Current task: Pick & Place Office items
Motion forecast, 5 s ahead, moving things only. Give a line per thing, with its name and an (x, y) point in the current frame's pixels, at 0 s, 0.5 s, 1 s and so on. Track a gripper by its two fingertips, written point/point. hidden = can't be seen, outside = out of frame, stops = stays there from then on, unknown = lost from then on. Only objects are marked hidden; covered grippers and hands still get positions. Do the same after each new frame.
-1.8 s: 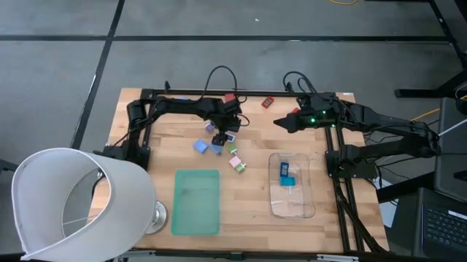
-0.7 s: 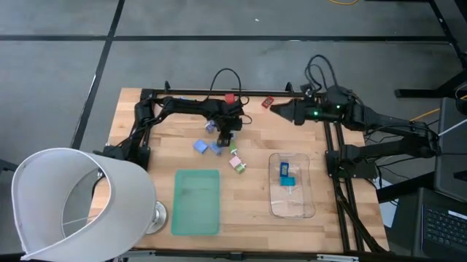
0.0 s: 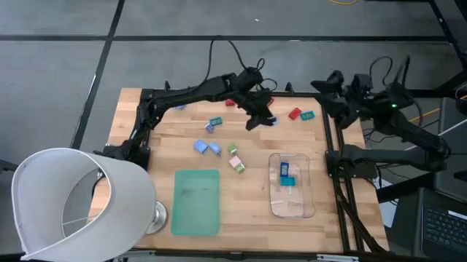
white rectangular block: (274, 122) (294, 138) (294, 169) (291, 173) (287, 196) stops
robot's left gripper: (275, 121)/(274, 126) (295, 139)/(294, 144) (295, 166)/(294, 171) (294, 166)/(291, 175) (299, 122)/(298, 132) (256, 55)/(261, 67) (221, 55)/(227, 65) (213, 91)/(218, 99) (212, 109)/(216, 118) (211, 111)/(214, 122) (214, 118)/(217, 129)
robot's right gripper: (314, 94)/(311, 82) (336, 93)/(336, 82) (327, 96)/(327, 85) (324, 97)/(324, 86) (324, 90)/(325, 83) (321, 98)/(323, 86) (311, 100)/(312, 88) (305, 98)/(307, 86) (297, 96)/(300, 86) (293, 98)/(295, 87) (292, 98)/(295, 87)

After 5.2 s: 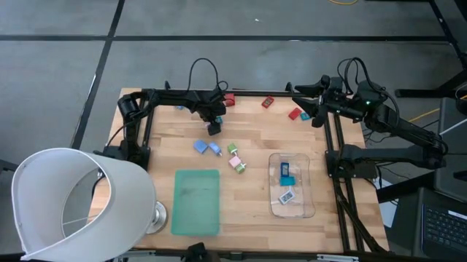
white rectangular block: (287, 196) (287, 196) (287, 196) (287, 196) (287, 196) (287, 197) (287, 196) (288, 180) (296, 173) (297, 187) (299, 198)
teal rectangular block: (216, 121) (216, 120) hidden (272, 116) (287, 130) (294, 166) (293, 175) (293, 160) (294, 158) (294, 171) (292, 183)
clear plastic tray: (291, 186) (291, 186) (291, 186) (291, 186) (291, 186) (291, 186) (291, 184) (290, 164) (292, 158) (291, 168) (290, 176)
dark blue rectangular block: (285, 169) (285, 169) (285, 169) (285, 169) (285, 169) hidden hidden hidden (294, 150) (293, 161) (291, 172)
teal rectangular block: (287, 181) (287, 181) (287, 181) (287, 181) (287, 181) (287, 181) (289, 181) (294, 169) (296, 164) (296, 176) (296, 188)
robot's left gripper: (214, 119)/(218, 129) (215, 119)/(218, 123) (253, 107)/(255, 109) (277, 116)/(276, 119) (293, 131)/(292, 134) (299, 169)/(297, 173) (297, 171)/(296, 179) (310, 141)/(309, 147) (303, 143)/(302, 150) (292, 163)/(292, 167) (290, 163)/(289, 168)
robot's right gripper: (292, 98)/(295, 87) (292, 98)/(295, 88) (292, 99)/(294, 88) (334, 91)/(337, 78) (337, 122)/(337, 112) (344, 121)/(343, 110) (347, 123)/(346, 112) stops

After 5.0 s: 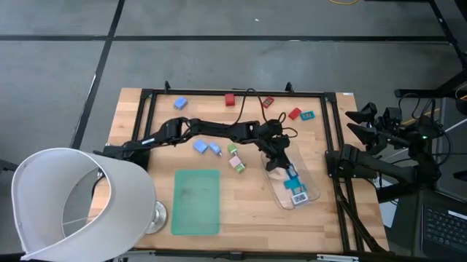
white rectangular block: (299, 198) (274, 205) (253, 192) stops
teal rectangular block: (292, 183) (274, 191) (263, 180) stops
clear plastic tray: (290, 176) (271, 180) (262, 173) stops
dark blue rectangular block: (291, 172) (278, 180) (272, 171) stops
teal rectangular block: (296, 188) (277, 195) (261, 180) stops
robot's left gripper: (290, 163)/(289, 168) (282, 164)/(281, 169) (289, 159)/(287, 164) (299, 154)/(298, 160) (281, 126)/(281, 131) (251, 92)/(255, 101) (252, 101)/(257, 110) (256, 102)/(263, 109) (266, 100)/(272, 107) (274, 72)/(280, 79) (261, 58)/(266, 66)
robot's right gripper: (347, 124)/(345, 113) (347, 123)/(345, 112) (347, 120)/(346, 110) (345, 121)/(344, 111) (345, 120)/(344, 111) (345, 120)/(345, 110) (346, 116)/(346, 107) (346, 115)/(346, 107) (349, 109)/(348, 105) (321, 99)/(321, 93) (298, 96)/(299, 93)

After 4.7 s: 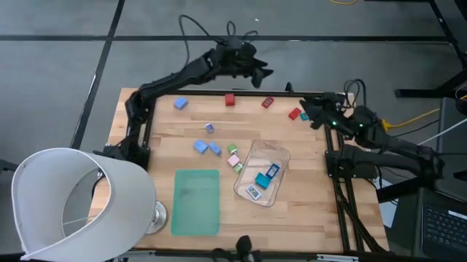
robot's left gripper: (267, 64)/(273, 71) (261, 59)/(266, 67) (260, 67)/(265, 74) (260, 69)/(265, 77) (260, 67)/(265, 75) (259, 67)/(265, 75) (258, 71)/(263, 79) (258, 72)/(261, 80) (252, 65)/(255, 73) (242, 53)/(244, 60) (245, 56)/(246, 64)
robot's right gripper: (300, 100)/(304, 96) (299, 88)/(301, 87) (300, 84)/(312, 79) (334, 68)/(350, 65) (335, 70)/(349, 66) (288, 85)/(295, 77) (291, 89)/(293, 81) (282, 97)/(291, 95) (280, 116)/(293, 117) (282, 109)/(291, 117) (291, 105)/(300, 112)

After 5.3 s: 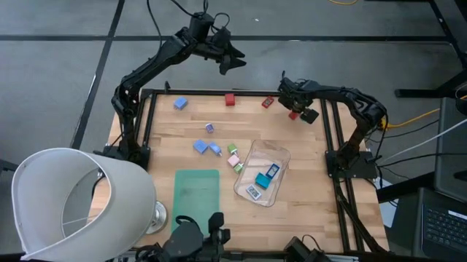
teal rectangular block: (263, 180) (263, 180) (263, 180) (263, 180) (263, 180) (263, 180) (263, 180) (262, 183) (261, 190) stops
red rectangular block: (295, 114) (295, 114) (294, 114) (293, 113) (283, 114) (268, 124) (261, 149) (263, 167) stops
robot's left gripper: (245, 56)/(246, 64) (245, 57)/(246, 64) (244, 57)/(246, 65) (244, 57)/(246, 65) (242, 54)/(244, 62) (237, 48)/(239, 55) stops
robot's right gripper: (291, 109)/(301, 116) (290, 111)/(299, 118) (289, 114)/(297, 120) (289, 115)/(294, 119) (275, 113)/(281, 116) (260, 122)/(266, 124) (253, 149)/(259, 150) (258, 171)/(268, 171) (250, 139)/(258, 143) (278, 103)/(287, 110) (285, 105)/(291, 114)

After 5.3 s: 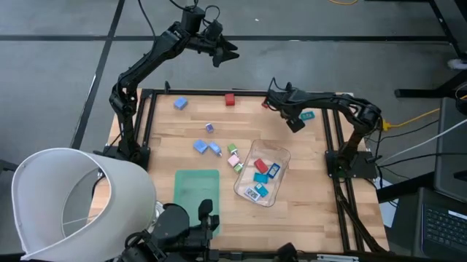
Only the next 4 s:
teal rectangular block: (307, 115) (307, 115) (307, 115) (307, 115) hidden hidden hidden hidden (307, 106)
robot's right gripper: (284, 111)/(289, 119) (292, 113)/(299, 121) (294, 113)/(300, 121) (298, 112)/(303, 120) (306, 110)/(311, 118) (309, 112)/(316, 119) (312, 111)/(320, 116) (308, 112)/(319, 118) (294, 102)/(306, 105)

